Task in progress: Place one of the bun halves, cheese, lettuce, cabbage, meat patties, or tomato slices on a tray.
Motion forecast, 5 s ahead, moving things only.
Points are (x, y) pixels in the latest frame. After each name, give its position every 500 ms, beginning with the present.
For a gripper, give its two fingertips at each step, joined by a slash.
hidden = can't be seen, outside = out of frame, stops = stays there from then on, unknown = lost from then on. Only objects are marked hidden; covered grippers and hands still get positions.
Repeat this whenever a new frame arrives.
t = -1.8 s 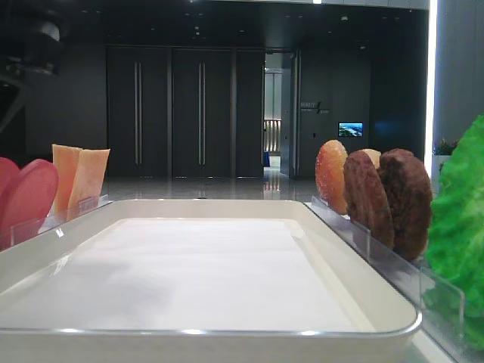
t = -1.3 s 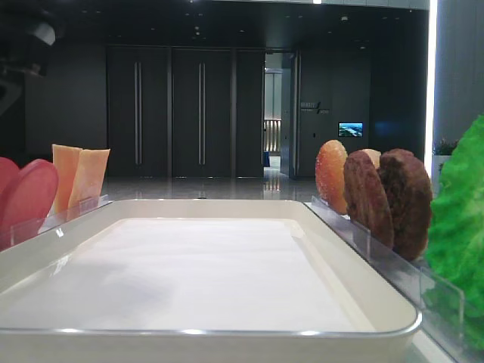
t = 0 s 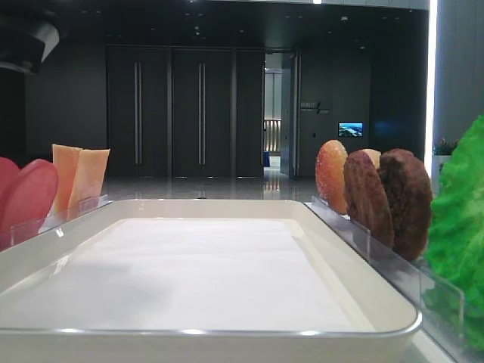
toasted bun half: hidden hidden hidden (86, 139) (188, 202) (188, 233) (188, 238) (171, 244) (161, 261) (152, 278) (147, 286)
black gripper: outside outside outside (35, 107)/(82, 88) (144, 172)/(178, 153) (143, 203)/(176, 185) (139, 213)/(172, 194) (109, 223)/(149, 203) (77, 204)/(143, 181) (46, 184)/(137, 159) (32, 126)/(127, 107)

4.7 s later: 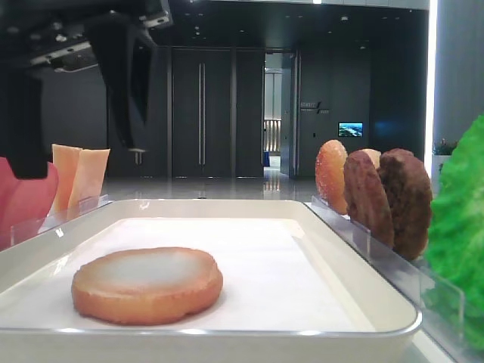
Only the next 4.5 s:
black gripper: (32, 175)/(135, 149) (23, 98)/(106, 81) (0, 42)/(50, 26) outside outside outside outside outside outside outside

